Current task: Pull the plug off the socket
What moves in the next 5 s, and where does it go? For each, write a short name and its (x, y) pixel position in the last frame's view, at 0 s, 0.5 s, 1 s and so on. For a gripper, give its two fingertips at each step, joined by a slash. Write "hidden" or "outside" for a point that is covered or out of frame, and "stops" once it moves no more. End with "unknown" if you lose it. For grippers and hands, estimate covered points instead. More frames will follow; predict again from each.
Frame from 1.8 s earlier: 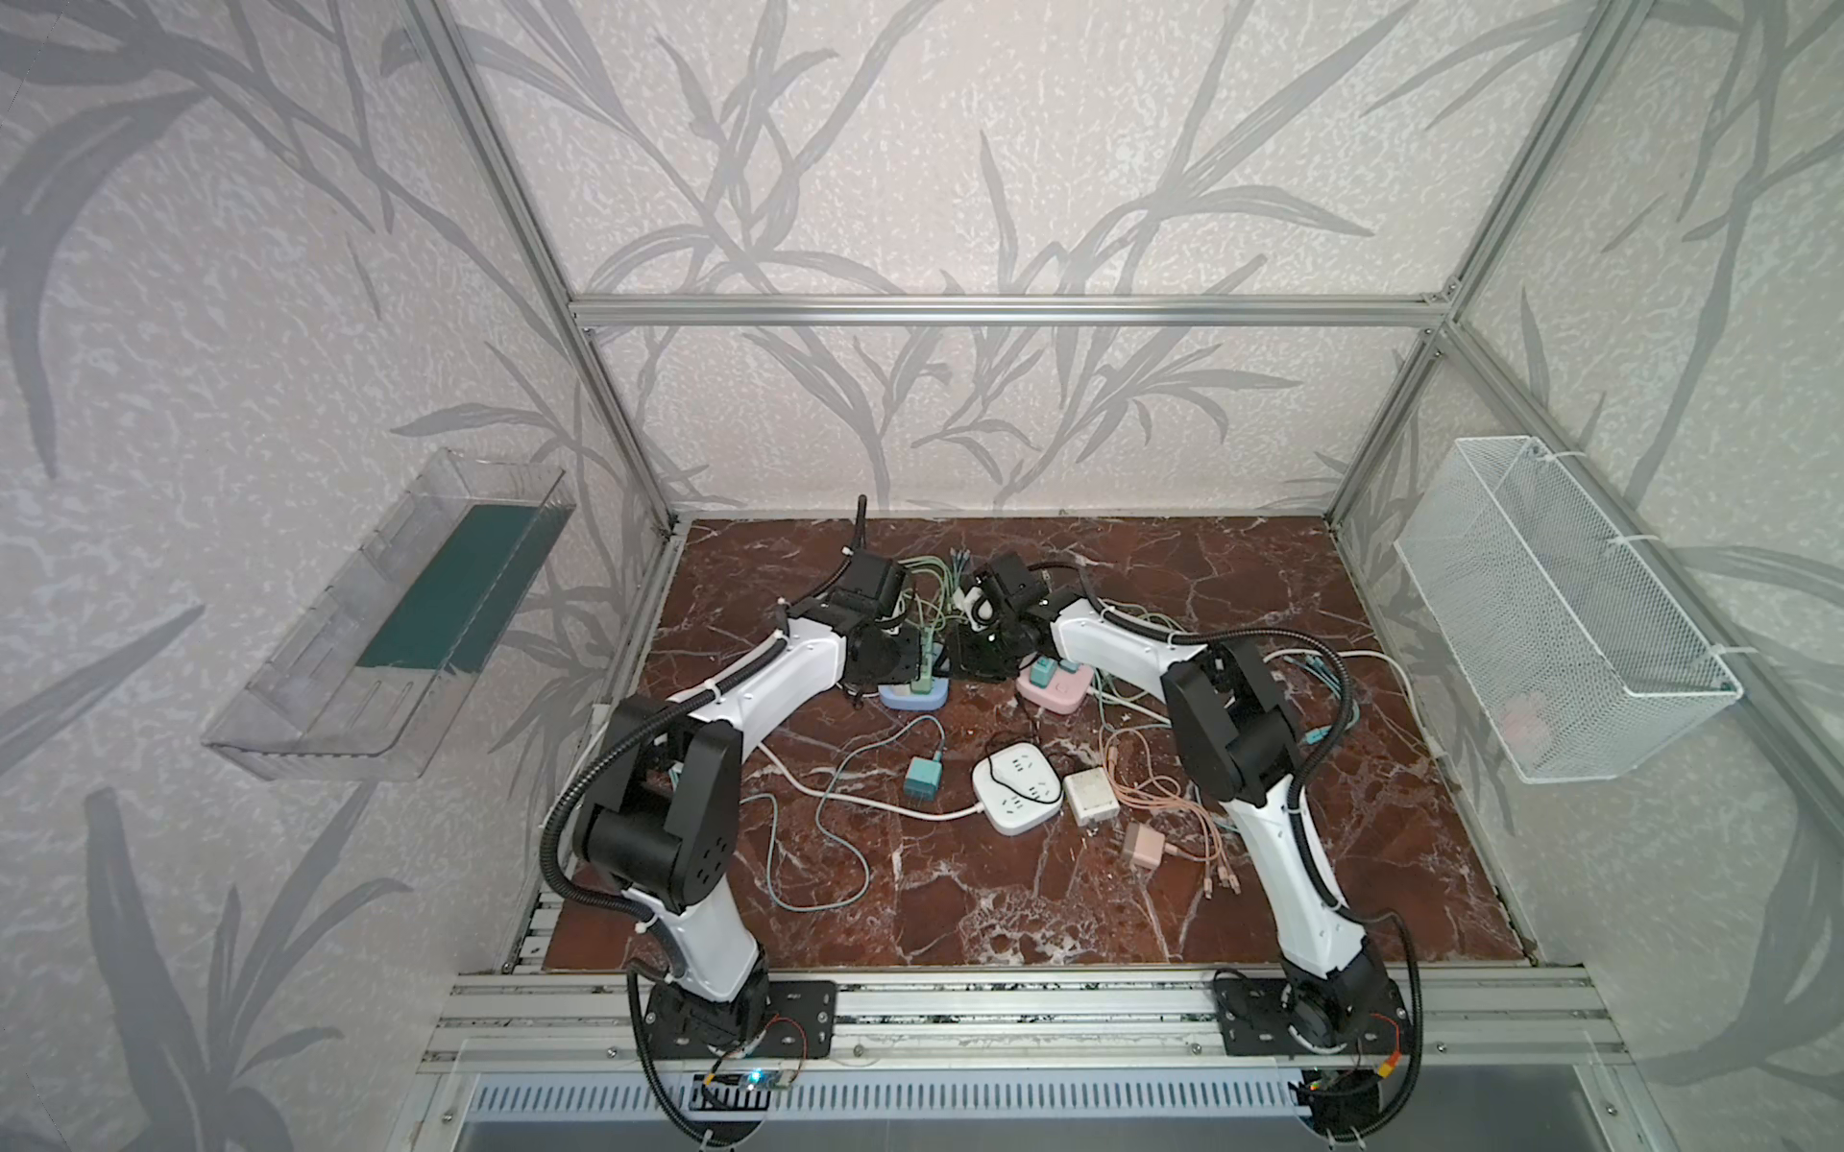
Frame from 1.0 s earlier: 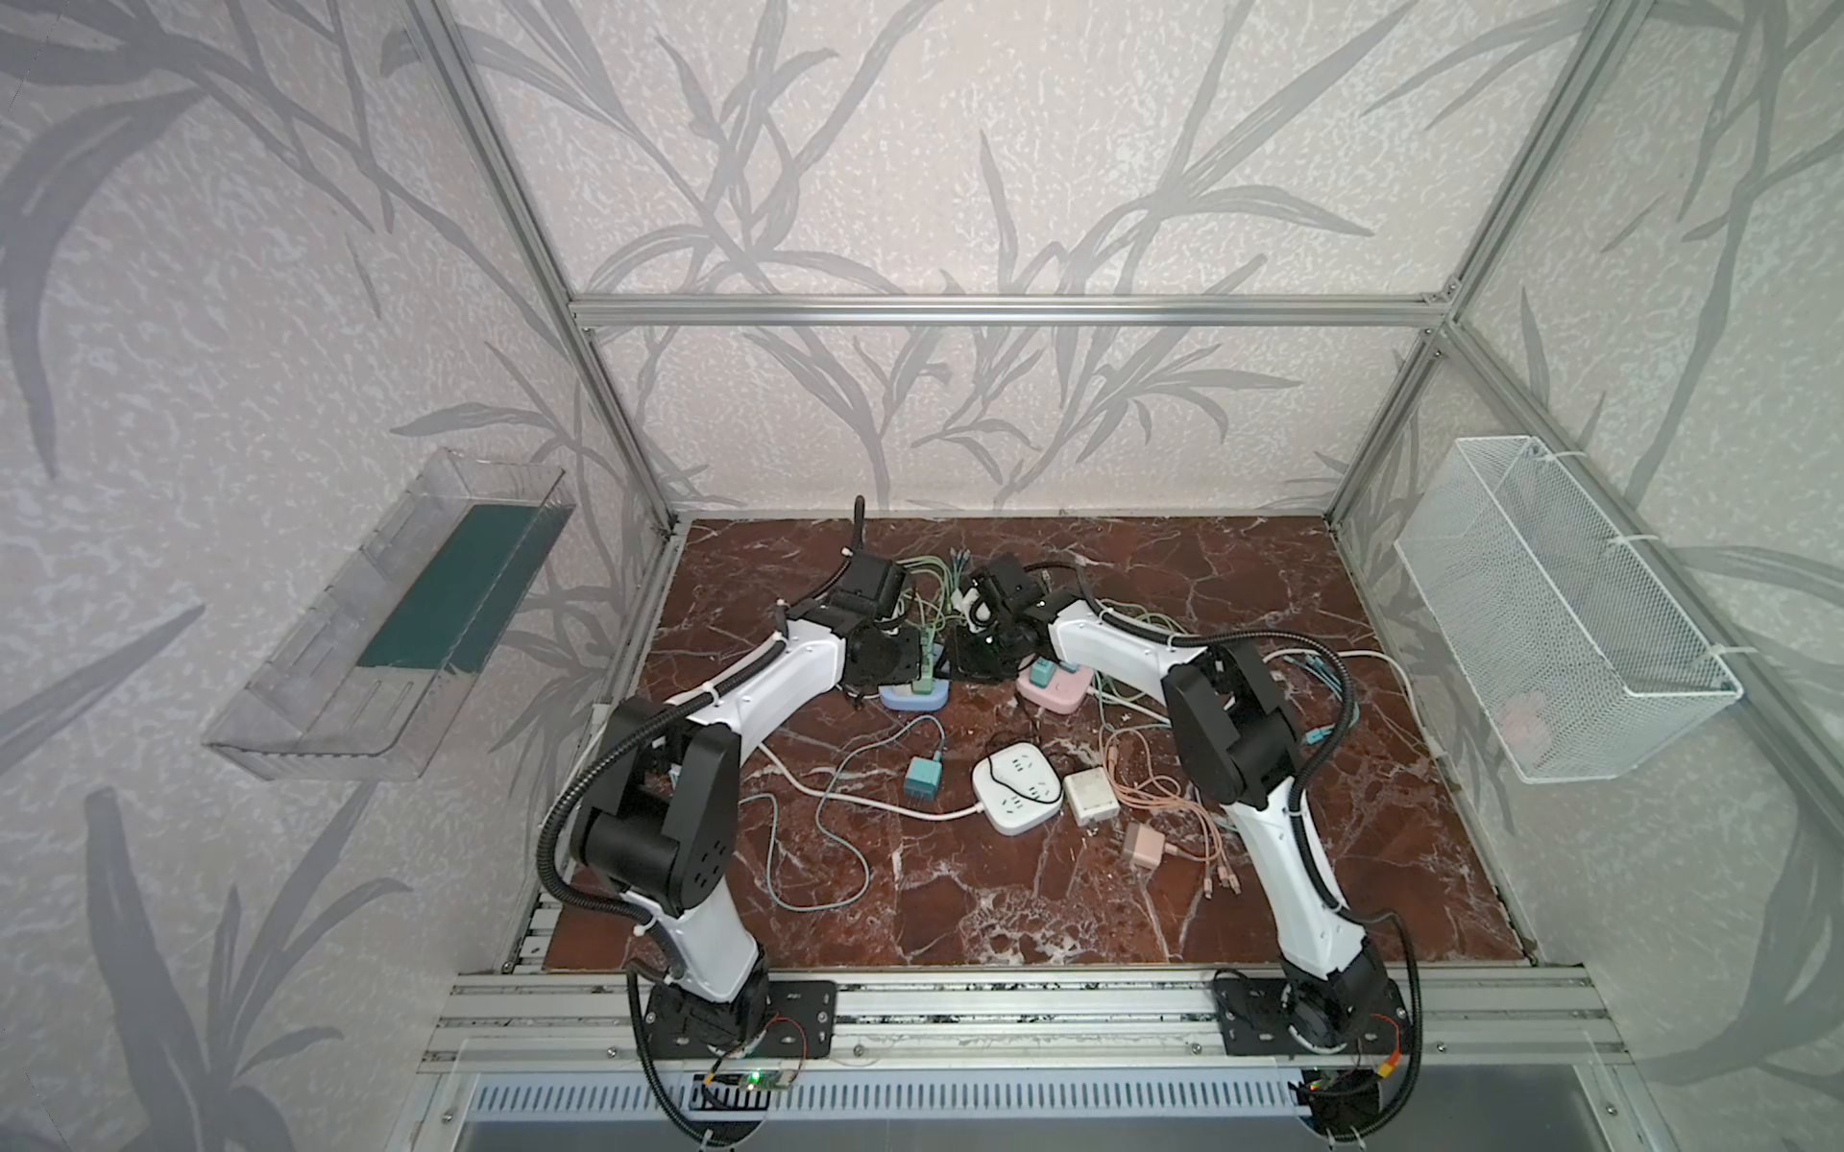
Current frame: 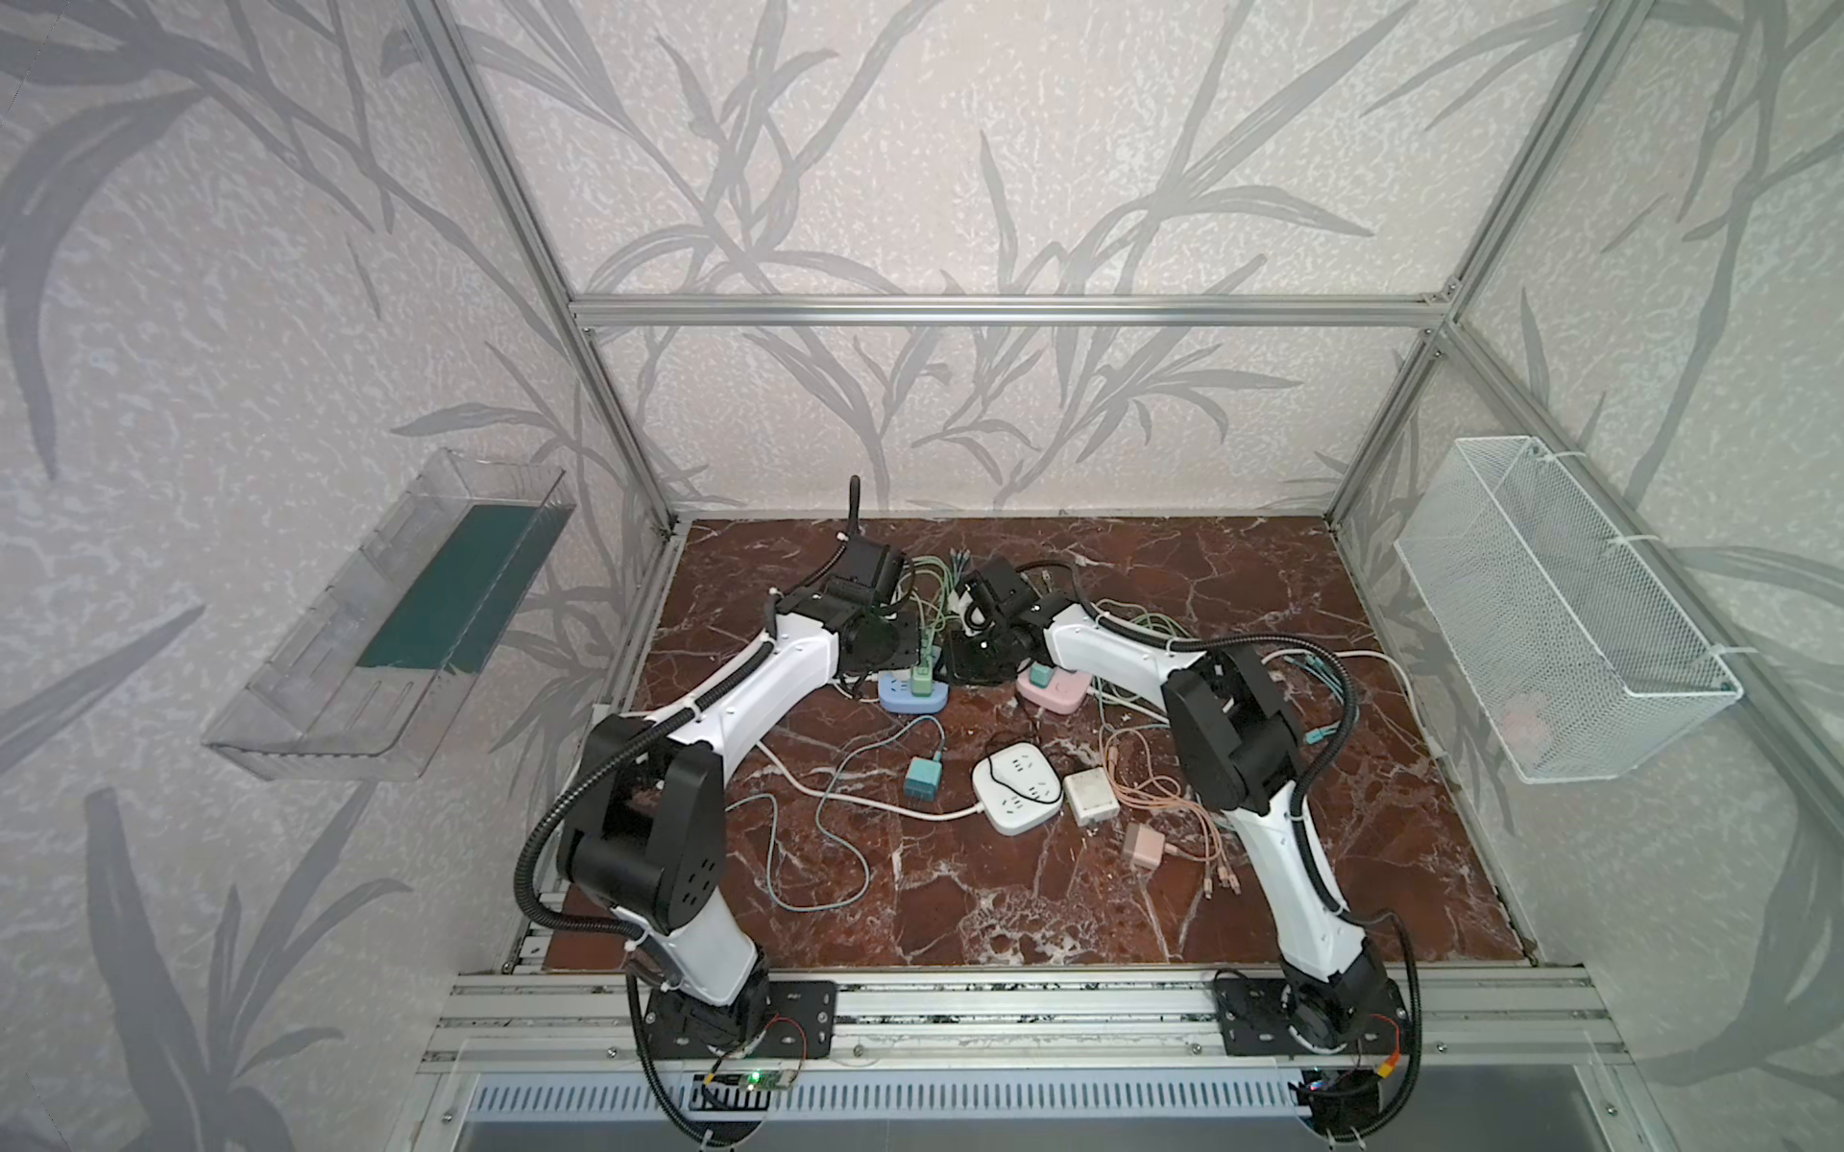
white charger plug: hidden (876, 685) (861, 696) (853, 704) (856, 711) stops
left gripper: (899, 677)/(911, 654) (881, 687)/(895, 666) (855, 702)/(871, 682) (842, 709)/(858, 689) (842, 717)/(859, 697) (837, 722)/(854, 702) (829, 731)/(846, 703) (829, 724)/(848, 694) (845, 695)/(865, 668) (854, 685)/(872, 660) (857, 685)/(875, 660)
right gripper: (942, 680)/(939, 657) (944, 682)/(941, 659) (948, 684)/(945, 661) (951, 685)/(948, 662) (951, 685)/(948, 662) (951, 685)/(948, 662) (951, 685)/(948, 662) (959, 692)/(954, 667) (952, 700)/(946, 672) (929, 711)/(921, 678) (914, 706)/(907, 673)

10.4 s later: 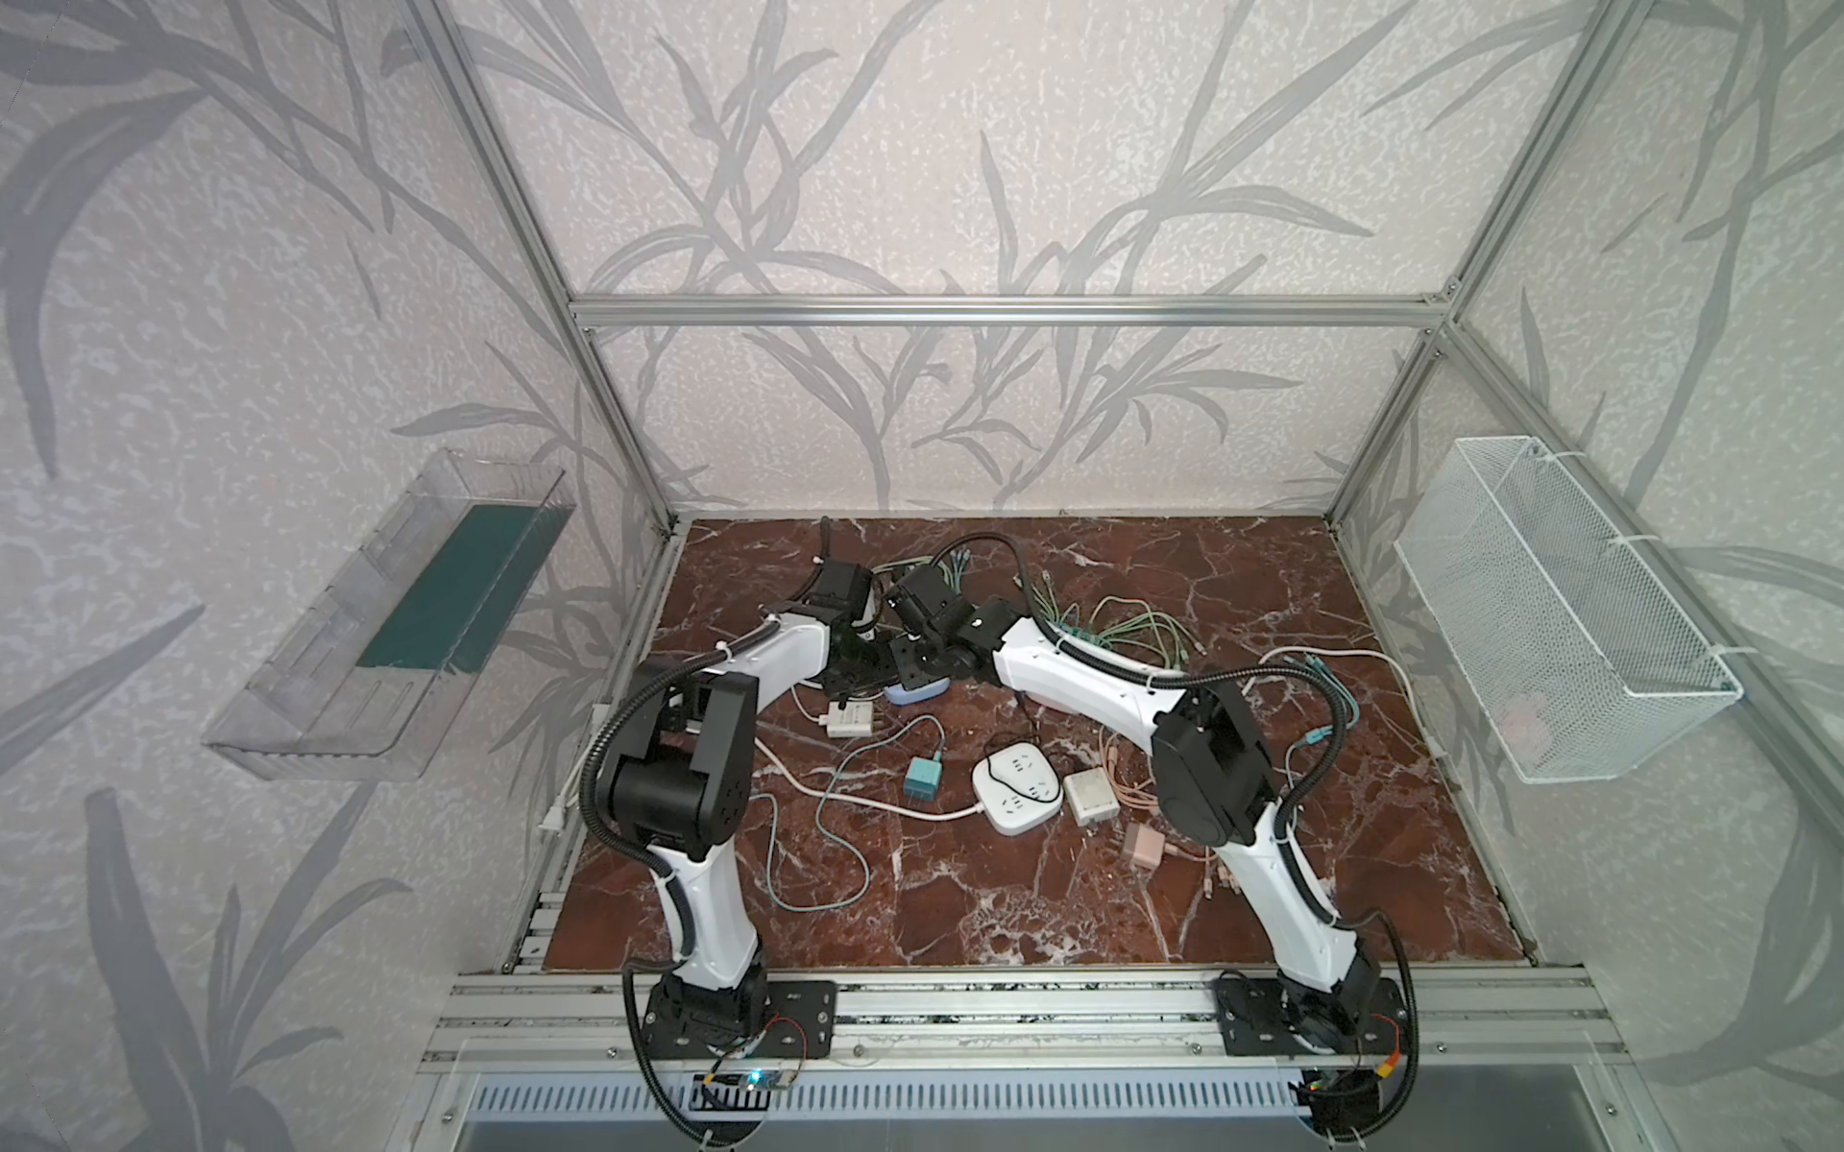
left gripper: (888, 691)/(902, 665) (888, 691)/(902, 665) (887, 691)/(902, 665) (884, 695)/(898, 668) (881, 698)/(895, 670) (875, 693)/(890, 666) (863, 684)/(880, 659) (861, 677)/(876, 651) (873, 672)/(889, 646) (892, 666)/(911, 640) (906, 661)/(928, 635)
right gripper: (913, 680)/(899, 657) (937, 693)/(923, 673) (960, 706)/(945, 689) (965, 713)/(950, 697) (971, 719)/(954, 704) (976, 720)/(955, 703) (983, 709)/(958, 694) (983, 696)/(958, 682) (968, 686)/(949, 669) stops

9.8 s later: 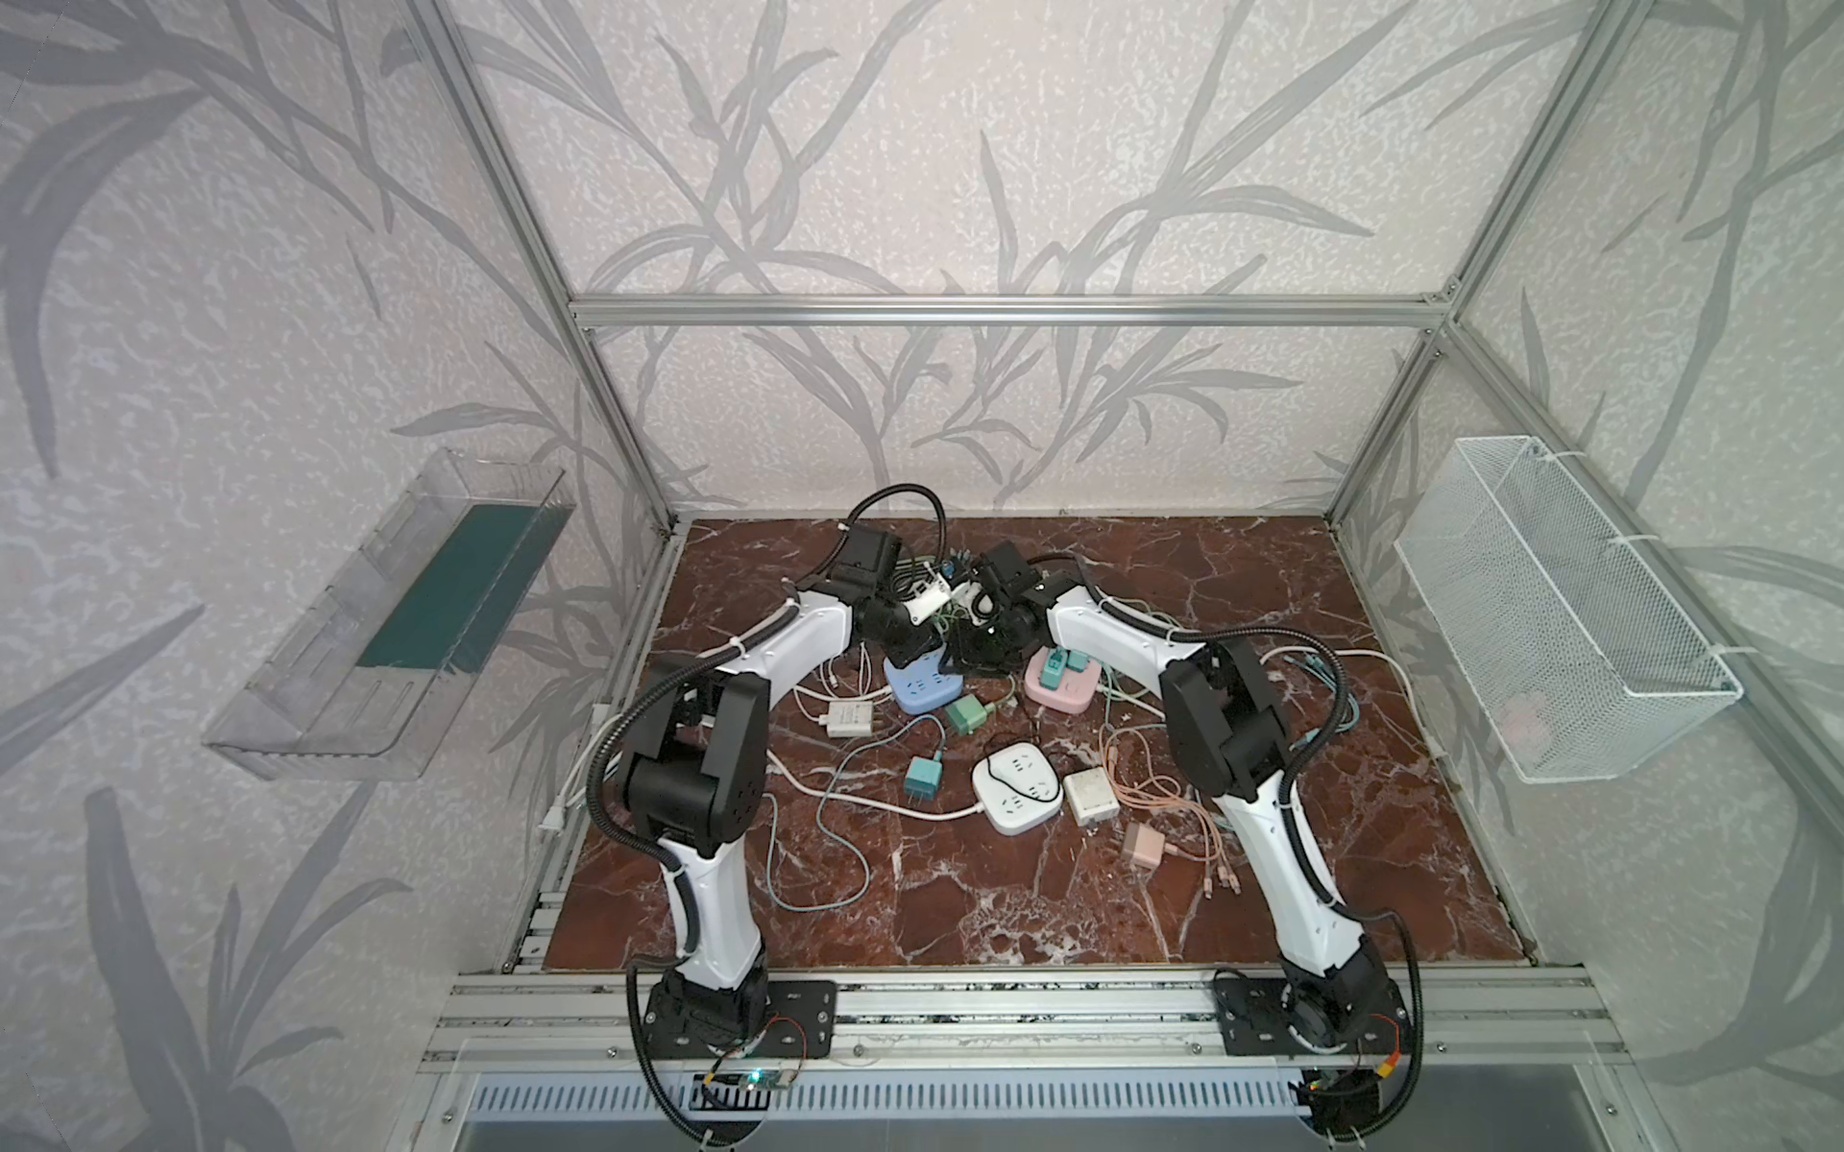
left gripper: (916, 660)/(939, 639) (916, 657)/(939, 636) (906, 641)/(929, 621) (897, 638)/(920, 617) (889, 643)/(912, 623) (882, 648)/(905, 628) (867, 647)/(891, 624) (853, 645)/(880, 619) (865, 640)/(893, 617) (913, 653)/(942, 630) (997, 692)/(1023, 661)
right gripper: (951, 671)/(942, 651) (951, 677)/(942, 654) (948, 680)/(939, 660) (951, 681)/(939, 661) (951, 677)/(939, 657) (951, 678)/(940, 658) (950, 674)/(941, 654) (948, 664)/(939, 643) (952, 638)/(943, 615) (1009, 624)/(1001, 595) (1113, 648)/(1109, 614)

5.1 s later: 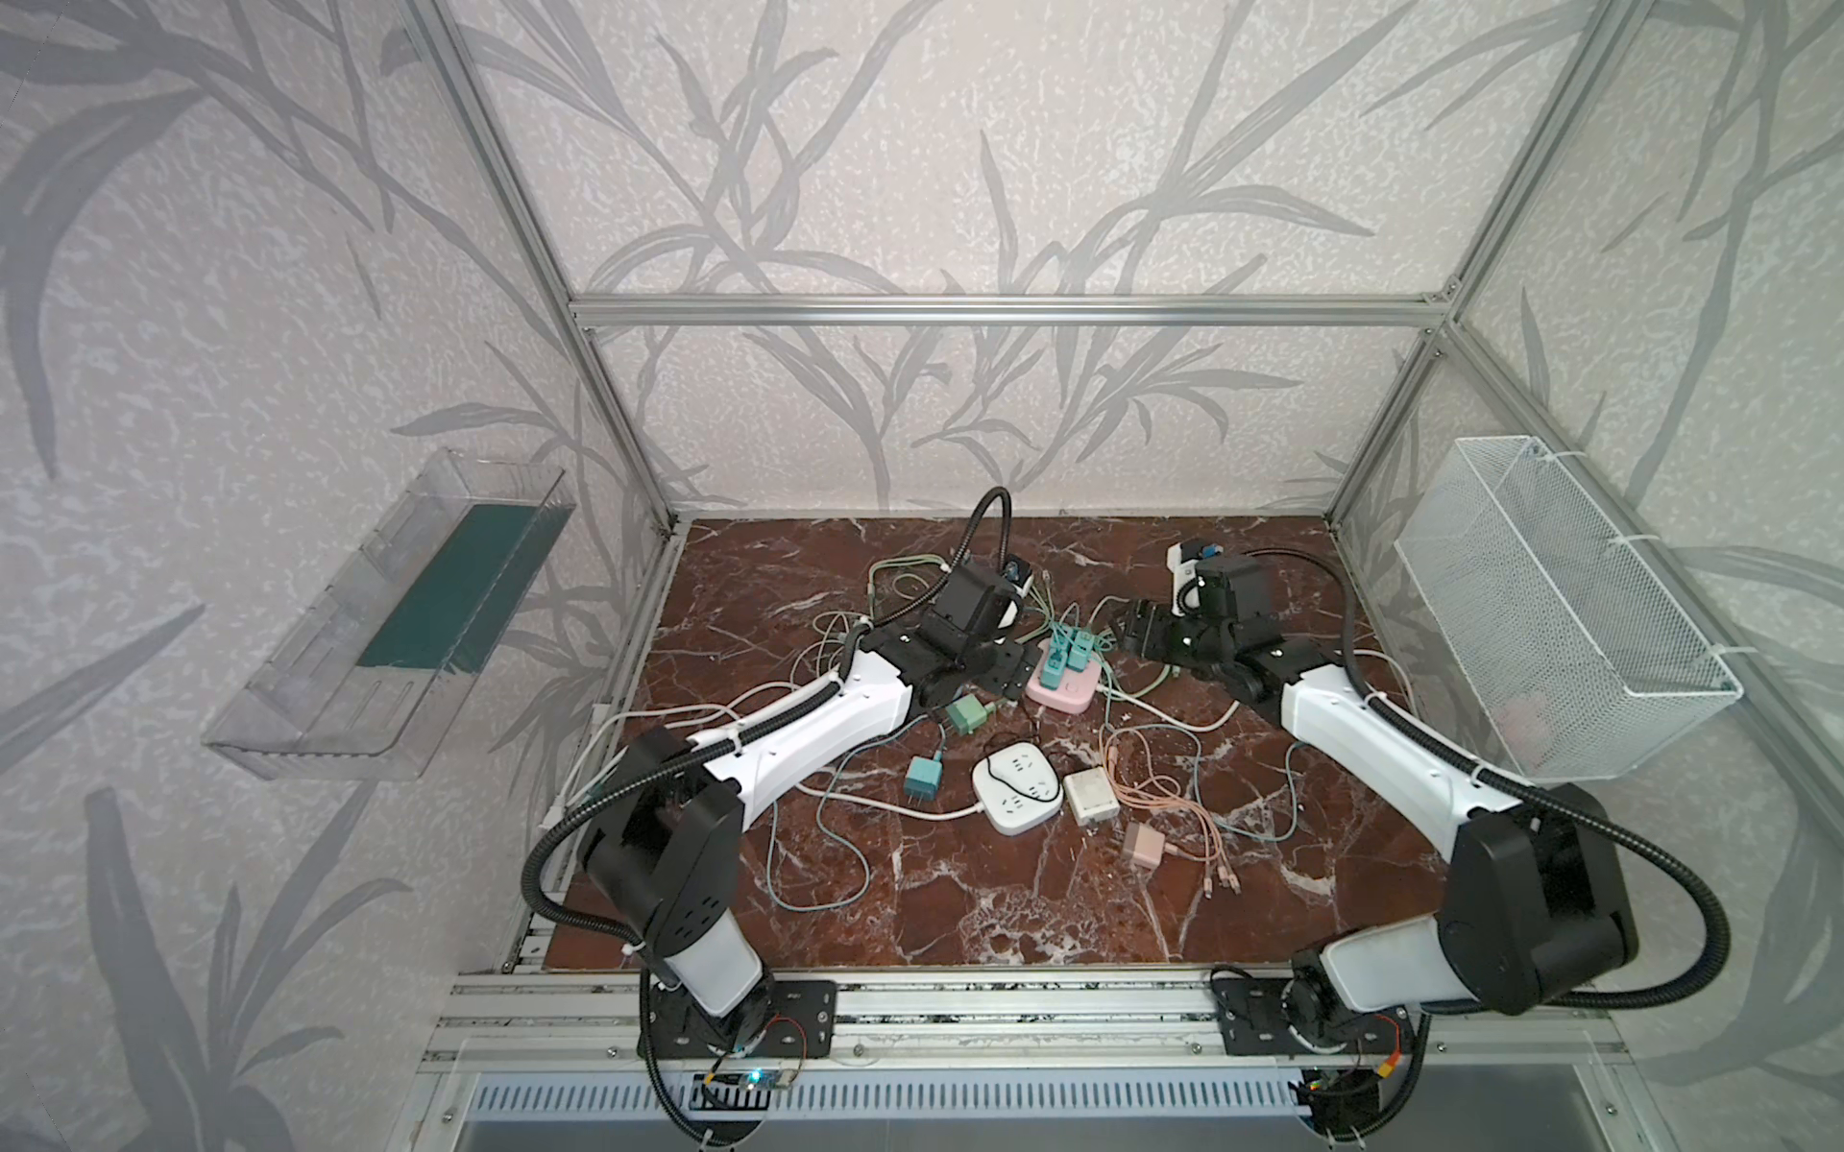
left gripper: (1008, 697)/(1034, 665) (1048, 721)/(1071, 684) (1056, 712)/(1079, 678) (1061, 705)/(1084, 673) (1065, 701)/(1088, 670) (1069, 698)/(1092, 666) (1077, 693)/(1100, 661) stops
right gripper: (1126, 651)/(1124, 616) (1101, 691)/(1101, 654) (1091, 698)/(1091, 664) (1087, 691)/(1087, 660) (1091, 689)/(1091, 660) (1095, 687)/(1094, 659) (1103, 684)/(1100, 656) stops

